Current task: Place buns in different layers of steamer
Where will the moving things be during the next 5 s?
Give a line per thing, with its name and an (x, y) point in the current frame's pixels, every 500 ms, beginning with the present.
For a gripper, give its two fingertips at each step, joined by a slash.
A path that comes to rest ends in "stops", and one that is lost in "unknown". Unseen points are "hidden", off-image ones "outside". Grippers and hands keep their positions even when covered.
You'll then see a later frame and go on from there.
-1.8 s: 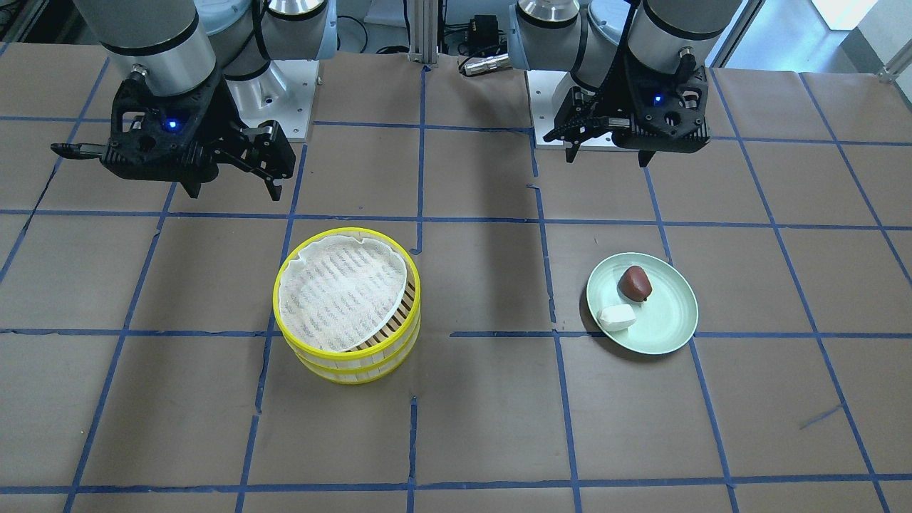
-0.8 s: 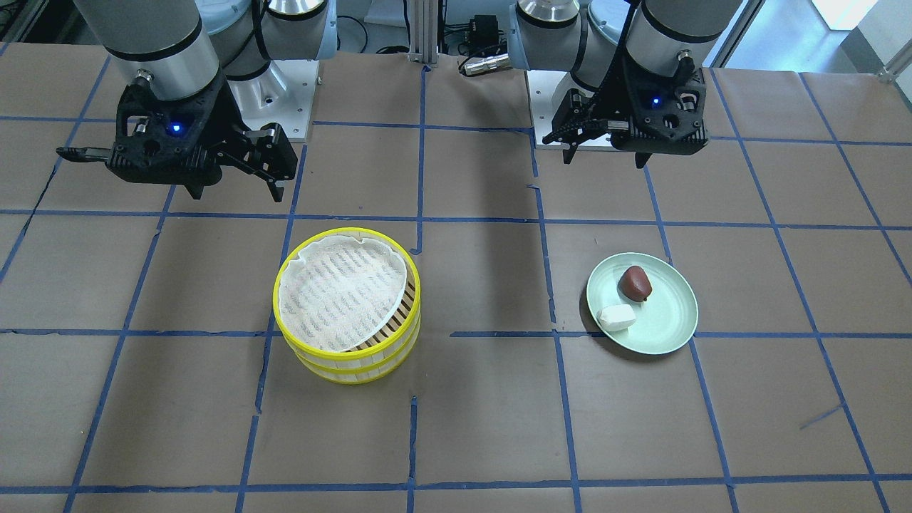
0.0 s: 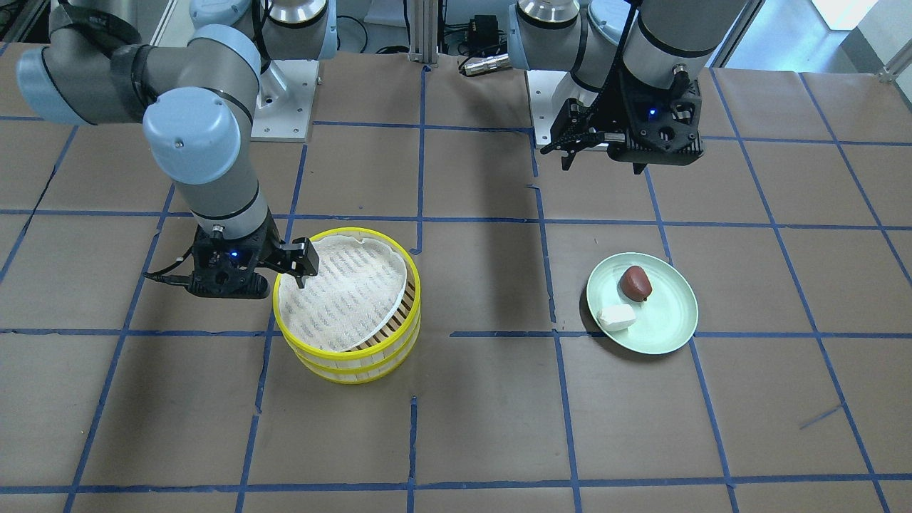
yellow steamer layer with white cloth liner: (348, 298) (348, 297) (349, 295) (316, 272) (276, 244) (238, 217) (225, 195) (209, 194) (192, 192) (180, 191) (177, 191)
robot's left gripper: (632, 170)/(567, 166) (631, 171)/(567, 167) (631, 171)/(566, 168) (628, 172)/(564, 169) (651, 186)/(588, 182) (707, 258)/(651, 253) (681, 316)/(630, 306) (649, 317)/(603, 304) (645, 321)/(602, 308) (638, 317)/(597, 305) (625, 315)/(605, 309)
robot's right gripper: (300, 280)/(241, 278) (304, 287)/(255, 287) (288, 288)/(275, 289) (281, 289)/(276, 289) (242, 276)/(237, 276) (157, 212)/(150, 211) (142, 185)/(135, 185) (127, 183)/(120, 183) (98, 182)/(91, 182) stops

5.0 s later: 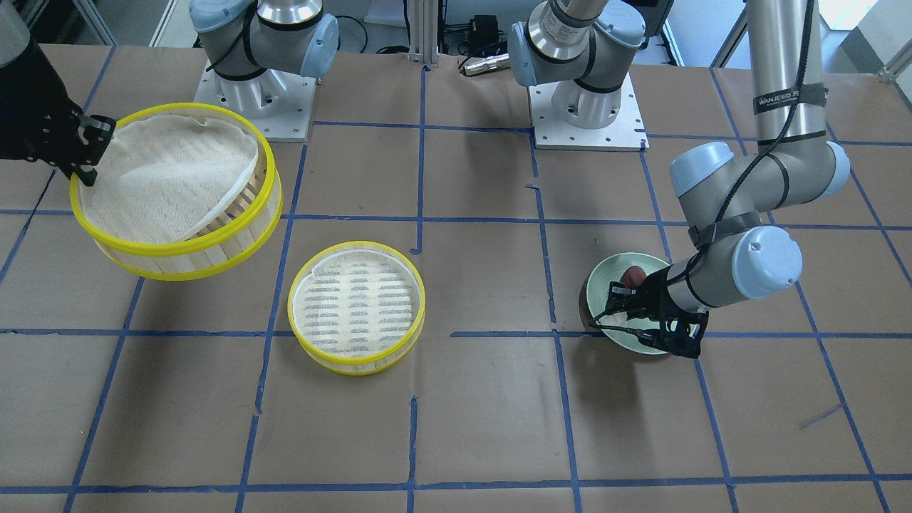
yellow steamer layer with white cloth liner: (177, 191) (174, 192) (170, 193) (165, 194) (154, 195) (154, 195) (170, 198) (227, 210) (281, 222) (314, 250) (341, 273)
white bun: (616, 318) (593, 314) (571, 310) (554, 308) hidden hidden hidden hidden hidden hidden hidden
robot's left gripper: (625, 315)/(605, 309) (636, 314)/(631, 312) (602, 302)/(597, 302) (436, 284)/(432, 283) (351, 282)/(344, 282) (364, 288)/(323, 288) (404, 297)/(350, 301) (564, 298)/(512, 304) (666, 296)/(617, 293) (666, 288)/(623, 283) (658, 286)/(617, 281)
robot's right gripper: (93, 182)/(86, 181) (93, 182)/(85, 181) (89, 182)/(82, 182) (74, 183)/(67, 182) (73, 183)/(66, 182) (73, 182)/(66, 182) (74, 182)/(67, 181) (91, 179)/(84, 178) (205, 215)/(198, 215) (257, 262)/(252, 261) (286, 267)/(280, 267)

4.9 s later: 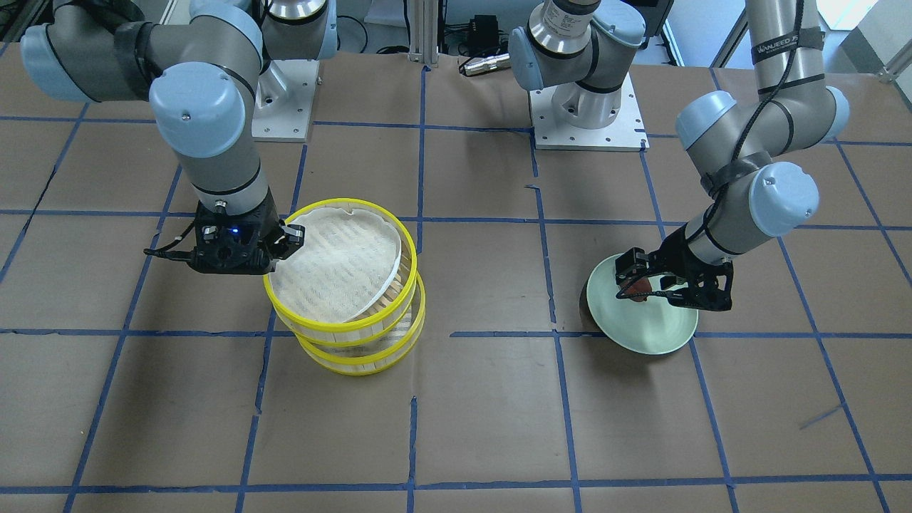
yellow steamer layer with white cloth liner: (341, 272) (345, 276) (349, 280) (351, 284) (351, 285) stops
robot's right gripper: (282, 266)/(277, 266) (289, 269)/(283, 269) (287, 277)/(282, 277) (285, 278)/(280, 278) (285, 280)/(279, 280) (286, 280)/(281, 280) (286, 281)/(281, 281) (288, 281)/(281, 281) (289, 281)/(281, 281) (293, 288)/(262, 288) (276, 245)/(210, 243)

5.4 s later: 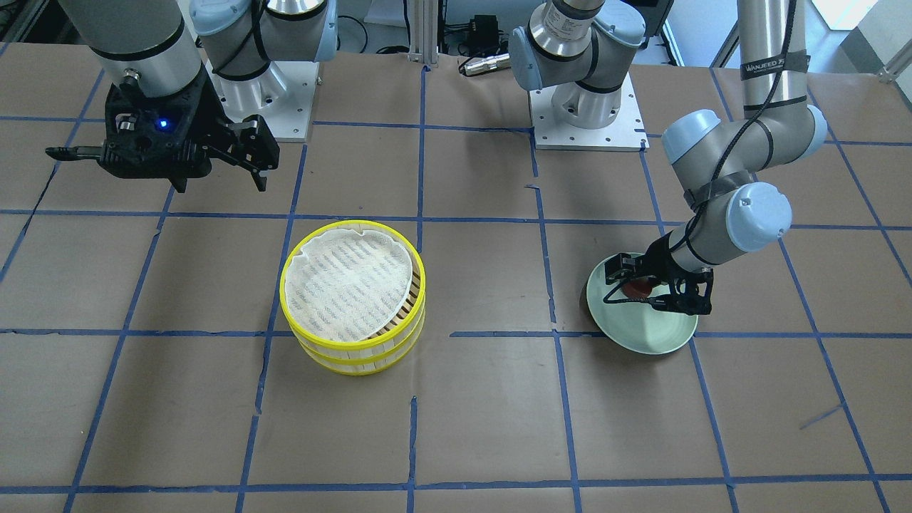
brown bun: (636, 284) (615, 290) (568, 299) (522, 307) (430, 296) (359, 288) (352, 296) (345, 304) stops
robot's left gripper: (646, 284)/(608, 280) (640, 285)/(625, 284) (641, 298)/(636, 298) (549, 304)/(544, 304) (402, 289)/(396, 290) (356, 286)/(349, 286) (369, 296)/(329, 297) (377, 288)/(324, 290) (455, 256)/(395, 261) (616, 195)/(553, 196) (673, 187)/(605, 188)

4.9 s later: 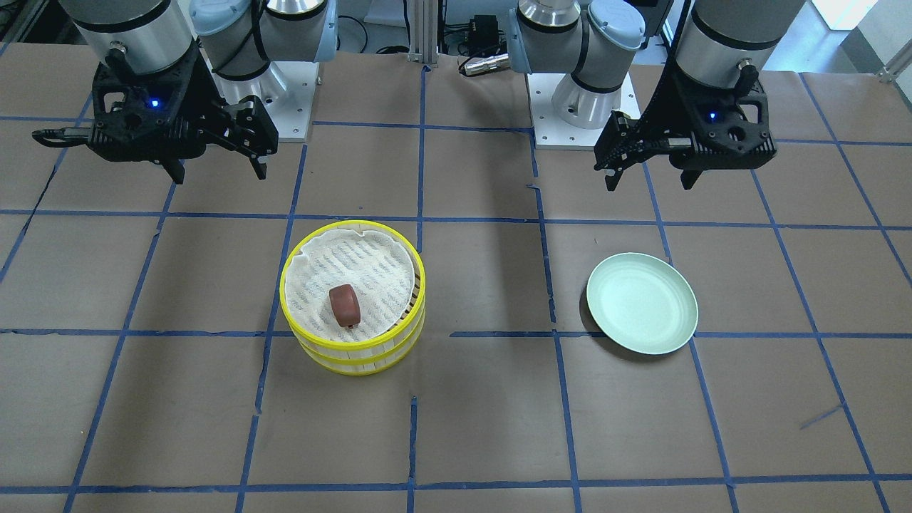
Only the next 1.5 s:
robot's left gripper: (678, 184)/(609, 185) (642, 180)/(576, 180) (622, 173)/(557, 168) (621, 173)/(556, 168)

